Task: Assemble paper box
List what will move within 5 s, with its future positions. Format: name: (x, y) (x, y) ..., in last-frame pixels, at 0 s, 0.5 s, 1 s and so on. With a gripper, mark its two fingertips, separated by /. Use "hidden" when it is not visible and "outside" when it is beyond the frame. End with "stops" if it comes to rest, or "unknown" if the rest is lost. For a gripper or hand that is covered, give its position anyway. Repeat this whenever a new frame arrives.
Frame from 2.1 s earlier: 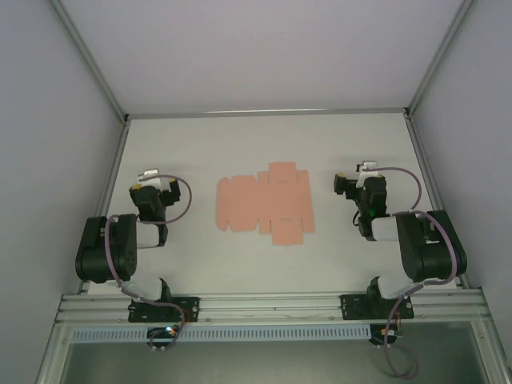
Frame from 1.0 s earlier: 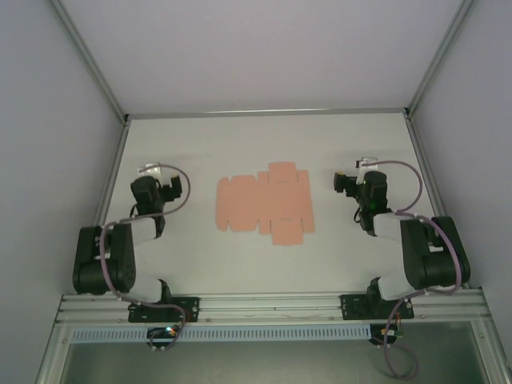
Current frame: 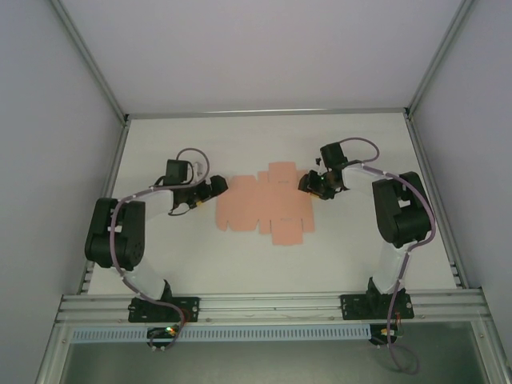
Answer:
salmon paper box blank: (266, 203) (266, 203) (267, 204) (266, 204) (267, 204) (266, 196) (267, 187) (268, 178) (269, 170) (268, 164) (263, 162)
robot's left gripper: (207, 195)/(226, 184) (221, 192)/(238, 182) (216, 190)/(237, 182) (215, 199)/(236, 190) (220, 197)/(241, 187) (221, 180)/(239, 171) (242, 173)/(248, 171) (236, 175)/(236, 175) (233, 158)/(233, 158) (229, 158)/(229, 158) (224, 161)/(224, 160)
robot's right gripper: (301, 187)/(311, 191) (303, 188)/(311, 192) (303, 188)/(311, 192) (304, 189)/(311, 192) (304, 189)/(311, 192) (304, 189)/(311, 192) (303, 189)/(310, 192) (301, 189)/(312, 195) (312, 169)/(317, 173) (316, 160)/(317, 161) (307, 157)/(307, 157)

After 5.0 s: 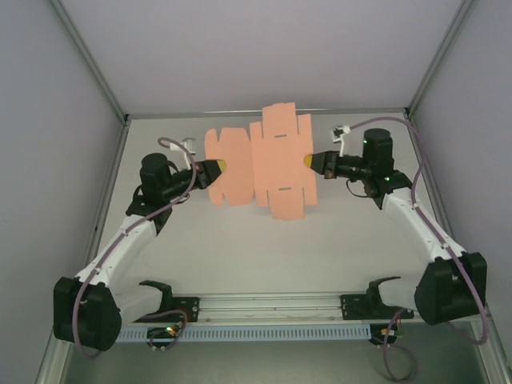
salmon paper box blank: (263, 162) (266, 177) (269, 192) (271, 199) stops
robot's left gripper: (224, 161)/(224, 161) (230, 174)/(230, 174) (221, 210)/(238, 200) (207, 184)/(226, 175) (245, 160)/(251, 156) (253, 167)/(257, 164) (264, 162)/(267, 159) (247, 170)/(256, 165) (214, 195)/(230, 189) (235, 183)/(241, 182) (238, 189)/(247, 188)
robot's right gripper: (306, 157)/(306, 157) (303, 163)/(303, 163) (295, 162)/(295, 161) (280, 168)/(280, 168) (275, 168)/(275, 167) (277, 163)/(277, 163) (279, 163)/(279, 163) (275, 163)/(276, 163) (278, 160)/(278, 160) stops

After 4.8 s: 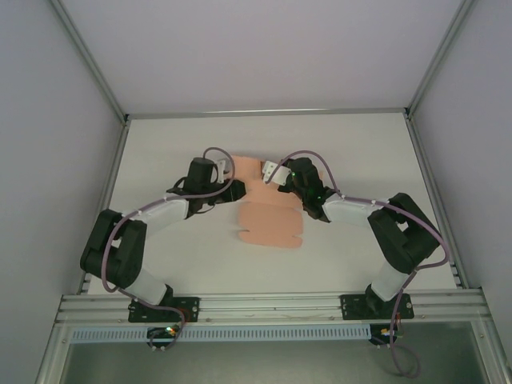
salmon paper box blank: (273, 200) (269, 198) (268, 201) (268, 203) (269, 202) (270, 200) (266, 213) (266, 217) (269, 216) (267, 215) (263, 212)
robot's left gripper: (239, 187)/(246, 186) (238, 189)/(244, 188) (250, 189)/(253, 190) (245, 187)/(252, 188) (248, 192)/(251, 192) (247, 190)/(249, 190) (245, 198)/(250, 197) (224, 193)/(238, 190) (240, 175)/(251, 177) (252, 177)/(253, 177) (244, 176)/(244, 176)
robot's right gripper: (280, 161)/(280, 161) (280, 161)/(280, 161) (282, 162)/(282, 162) (280, 164)/(280, 164) (279, 164)/(279, 164) (274, 169)/(274, 168) (271, 185)/(272, 184) (275, 182)/(275, 182) (273, 178)/(273, 178) (273, 179)/(273, 178) (283, 178)/(284, 174)

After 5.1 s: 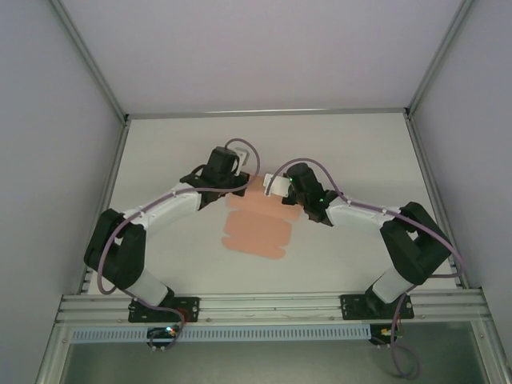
salmon paper box blank: (262, 211) (258, 193) (257, 196) (255, 200) (255, 200) (255, 201) (255, 201) (255, 201) (256, 200) (257, 203) (256, 206)
robot's left gripper: (244, 175)/(244, 175) (232, 187)/(238, 188) (244, 208)/(244, 208) (249, 211)/(249, 211) (213, 191)/(237, 185) (175, 163)/(197, 153) (213, 182)/(213, 182) (219, 185)/(219, 185) (222, 185)/(222, 185) (241, 183)/(241, 183) (250, 185)/(250, 185)
robot's right gripper: (283, 176)/(284, 175) (282, 161)/(282, 160) (274, 168)/(274, 168) (270, 174)/(270, 174) (271, 174)/(271, 173) (271, 174)/(271, 173) (271, 174)/(271, 173) (272, 173)/(272, 173) stops

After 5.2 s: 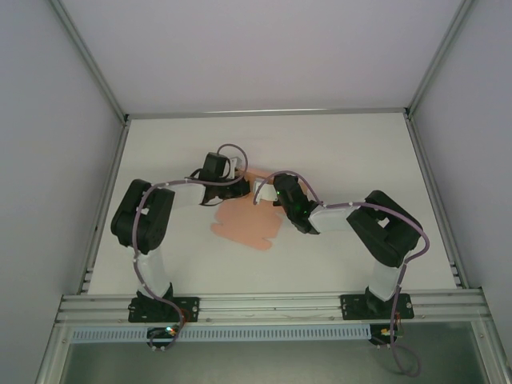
robot's left gripper: (250, 186)/(251, 186) (204, 178)/(228, 175) (207, 168)/(223, 169) (219, 173)/(225, 174) (229, 176)/(232, 177) (225, 177)/(226, 177) (230, 178)/(233, 179) (205, 184)/(233, 184) (173, 178)/(195, 170) (218, 178)/(228, 178) (228, 179)/(237, 181)

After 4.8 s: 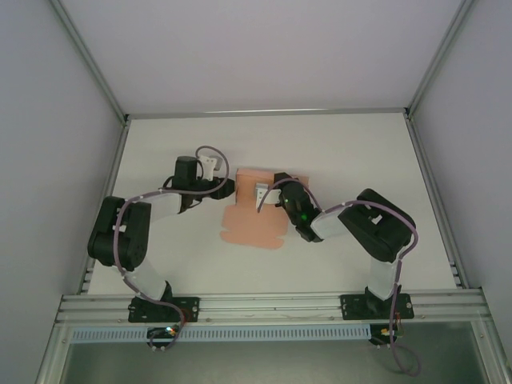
robot's left gripper: (227, 181)/(236, 182) (226, 184)/(236, 186) (228, 180)/(236, 183) (235, 179)/(242, 182) (239, 185)/(247, 190) (243, 183)/(250, 188) (240, 192)/(247, 197) (239, 188)/(248, 194) (237, 182)/(247, 188) (240, 179)/(243, 180) (238, 178)/(240, 178)

